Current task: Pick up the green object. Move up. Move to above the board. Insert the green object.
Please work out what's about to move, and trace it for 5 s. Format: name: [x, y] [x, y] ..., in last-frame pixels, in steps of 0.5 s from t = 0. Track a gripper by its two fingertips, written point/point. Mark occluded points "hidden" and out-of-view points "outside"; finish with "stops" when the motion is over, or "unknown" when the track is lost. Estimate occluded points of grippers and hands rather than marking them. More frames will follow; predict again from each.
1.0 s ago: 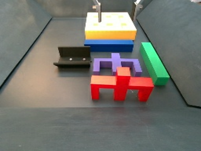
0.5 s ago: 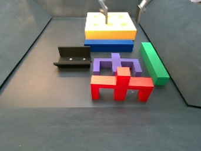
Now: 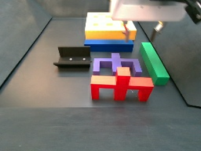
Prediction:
green rectangular bar: [154, 63] [154, 63] [154, 63] [154, 63] [154, 63] [154, 63] [154, 63] [153, 62] [154, 59] [158, 49] hidden
gripper: [126, 40]/[150, 40] [142, 49]/[165, 49] [137, 53]/[160, 53] [140, 55]/[162, 55] [139, 60]/[160, 60] [140, 61]/[162, 61] [148, 61]/[158, 61] [146, 60]/[156, 60] [145, 58]/[155, 58] [148, 48]/[159, 49] [161, 9]/[175, 9]

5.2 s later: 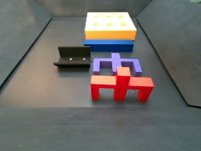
green rectangular bar: hidden hidden hidden hidden [127, 1] [123, 3] [119, 8] [117, 15] [117, 17] stops
gripper: outside outside outside outside outside outside [113, 8]/[120, 8] [111, 16]/[119, 16] [112, 17]/[119, 16] [112, 18]/[119, 17] [112, 19]/[119, 18]

